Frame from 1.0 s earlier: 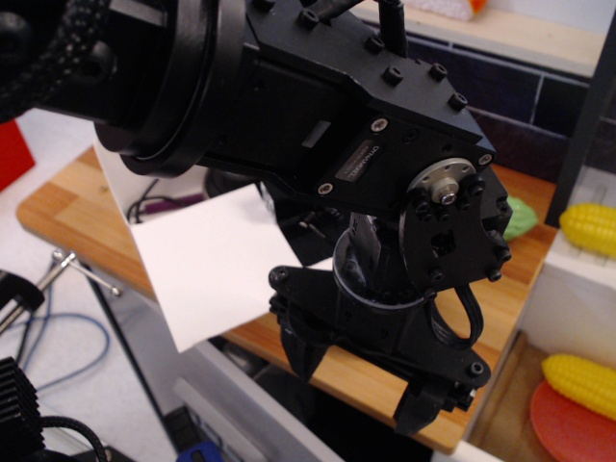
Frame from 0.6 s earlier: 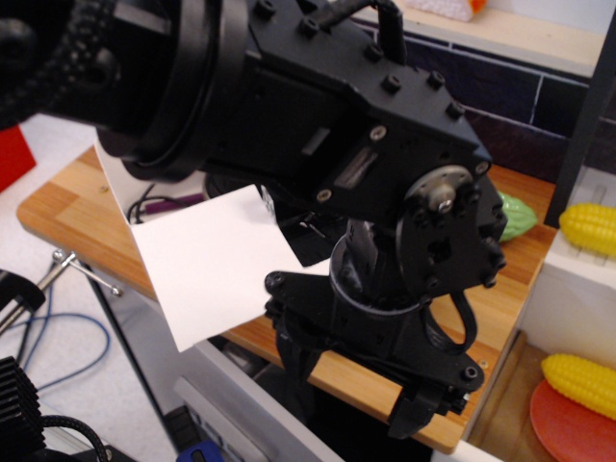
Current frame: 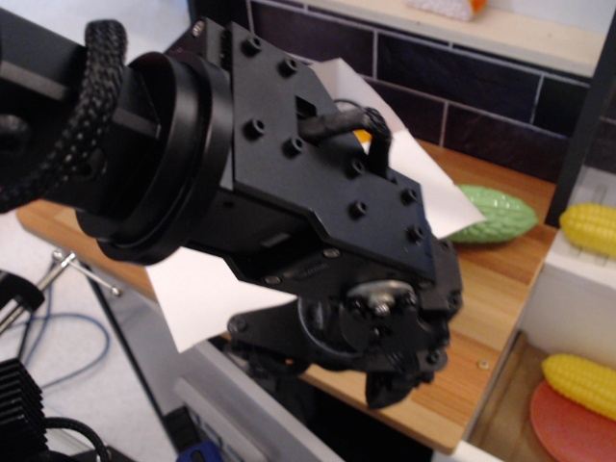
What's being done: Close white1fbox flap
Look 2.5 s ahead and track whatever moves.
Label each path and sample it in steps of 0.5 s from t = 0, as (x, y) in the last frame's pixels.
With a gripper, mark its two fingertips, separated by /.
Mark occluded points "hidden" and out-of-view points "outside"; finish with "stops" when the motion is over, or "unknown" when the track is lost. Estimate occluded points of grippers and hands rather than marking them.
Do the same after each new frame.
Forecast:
white box flap: (302, 231) (298, 212) (286, 168) (269, 125) (246, 92) (246, 114)
black robot gripper: (268, 377)/(377, 406) (250, 340)/(347, 369) (223, 258)/(307, 311) (179, 179)/(231, 249) (147, 154)/(141, 206) (151, 162)/(132, 223)

